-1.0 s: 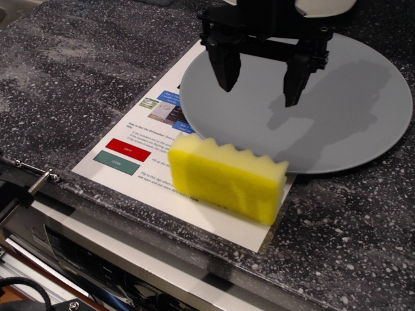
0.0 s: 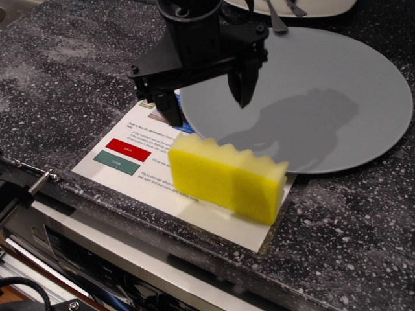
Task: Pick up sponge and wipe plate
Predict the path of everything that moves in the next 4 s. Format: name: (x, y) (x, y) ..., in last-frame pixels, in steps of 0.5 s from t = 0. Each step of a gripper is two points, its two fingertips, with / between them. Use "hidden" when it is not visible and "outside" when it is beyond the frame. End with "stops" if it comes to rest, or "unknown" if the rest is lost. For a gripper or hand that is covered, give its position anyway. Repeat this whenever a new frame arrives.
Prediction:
yellow sponge: (226, 179) (226, 179) (226, 179) (227, 178) (230, 177) (263, 139) (283, 122) (307, 107) (335, 86)
black robot gripper: (178, 127)/(243, 108) (180, 151)/(229, 121) (193, 153)/(233, 122) (197, 168)/(234, 139) (203, 165)/(225, 145) (236, 124)/(249, 111) (258, 106)/(267, 95) (284, 94)/(290, 82) (314, 72)/(317, 62)

